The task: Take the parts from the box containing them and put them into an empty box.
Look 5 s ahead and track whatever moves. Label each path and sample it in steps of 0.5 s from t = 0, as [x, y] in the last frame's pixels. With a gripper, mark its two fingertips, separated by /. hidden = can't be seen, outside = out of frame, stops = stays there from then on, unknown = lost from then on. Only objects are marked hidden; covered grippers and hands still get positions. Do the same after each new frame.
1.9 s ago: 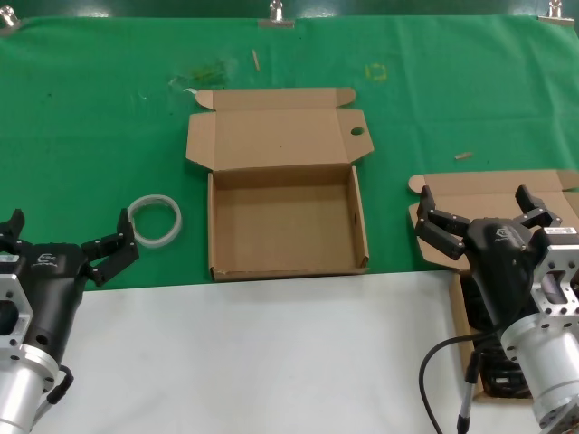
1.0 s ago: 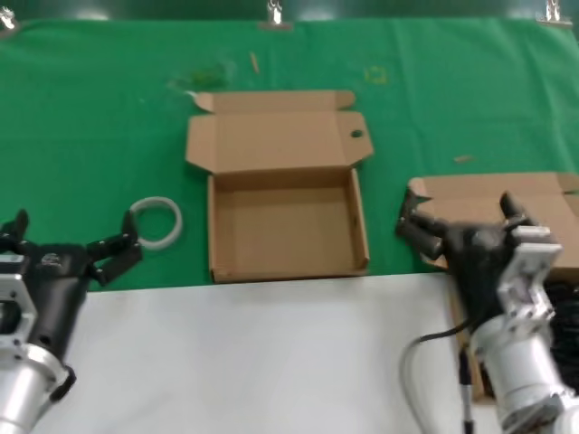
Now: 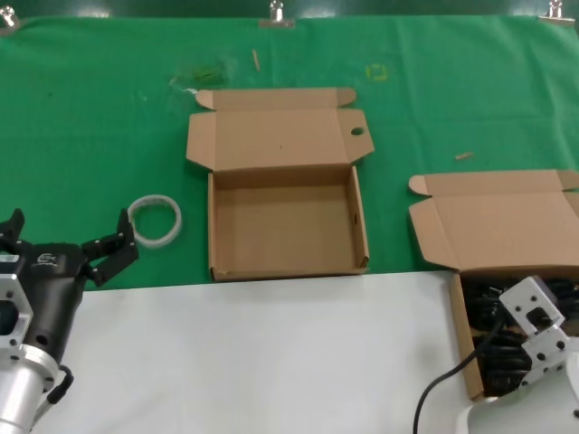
bundled black power cable: [525, 315] [525, 315] [525, 315] [525, 315] [525, 315] [525, 315] [525, 312] [525, 310] [515, 297] [484, 257] [421, 203]
robot's right gripper: [555, 345]/outside [569, 323]/outside [570, 311]/outside [571, 313]/outside [544, 325]/outside [527, 326]/[577, 262] [519, 319]/[563, 262] [515, 314]/[544, 277] [506, 313]/[518, 298] [493, 268]/[502, 258] [401, 194]/[407, 185]

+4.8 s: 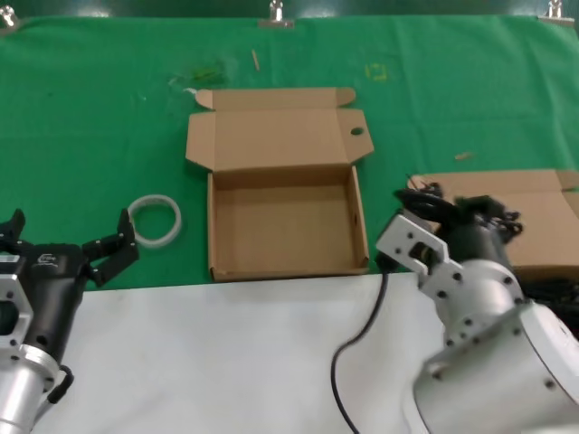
bundled black power cable: [450, 211] [379, 192] [341, 187] [311, 185] [282, 183] [263, 191] [225, 216] [216, 222] stops
robot's right gripper: [446, 214]/[453, 205] [365, 189]/[370, 180] [272, 175]/[277, 166] [261, 186]/[267, 178] [263, 191]/[271, 180] [259, 198]/[276, 174] [251, 208]/[292, 159] [259, 191]/[326, 143] [290, 174]/[375, 138] [339, 166]/[430, 146] [395, 175]/[488, 166]

